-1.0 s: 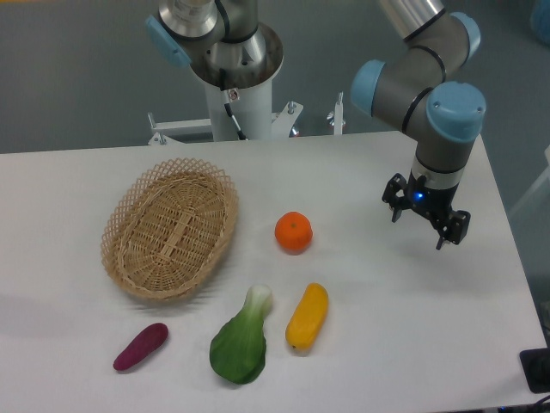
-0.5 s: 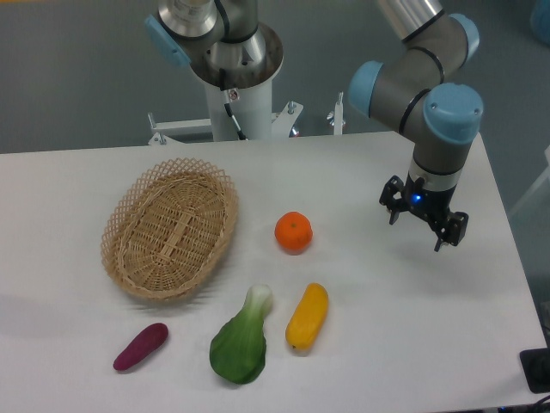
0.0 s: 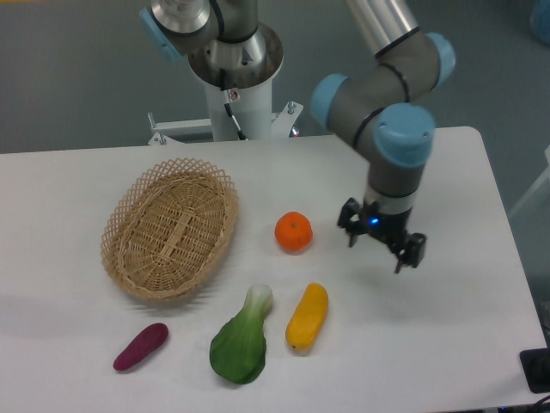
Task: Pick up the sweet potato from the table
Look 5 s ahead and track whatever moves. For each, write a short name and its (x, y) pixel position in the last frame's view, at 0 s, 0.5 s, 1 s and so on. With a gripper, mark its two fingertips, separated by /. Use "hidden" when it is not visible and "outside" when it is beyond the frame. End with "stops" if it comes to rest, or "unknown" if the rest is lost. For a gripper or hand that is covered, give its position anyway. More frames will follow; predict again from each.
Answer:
purple sweet potato: (141, 347) (141, 347) (141, 347) (141, 347) (141, 347) (150, 345) (191, 338) (233, 331) (333, 274) (396, 230) (414, 216)
gripper: (399, 270)/(355, 247) (324, 299)/(281, 275) (245, 345)/(201, 322) (177, 363)/(138, 336) (163, 355)/(127, 327) (153, 349)/(142, 340) (149, 349)/(146, 347) (235, 327)/(232, 325) (336, 268)/(333, 267) (401, 227)/(398, 226) (418, 214)/(416, 213)

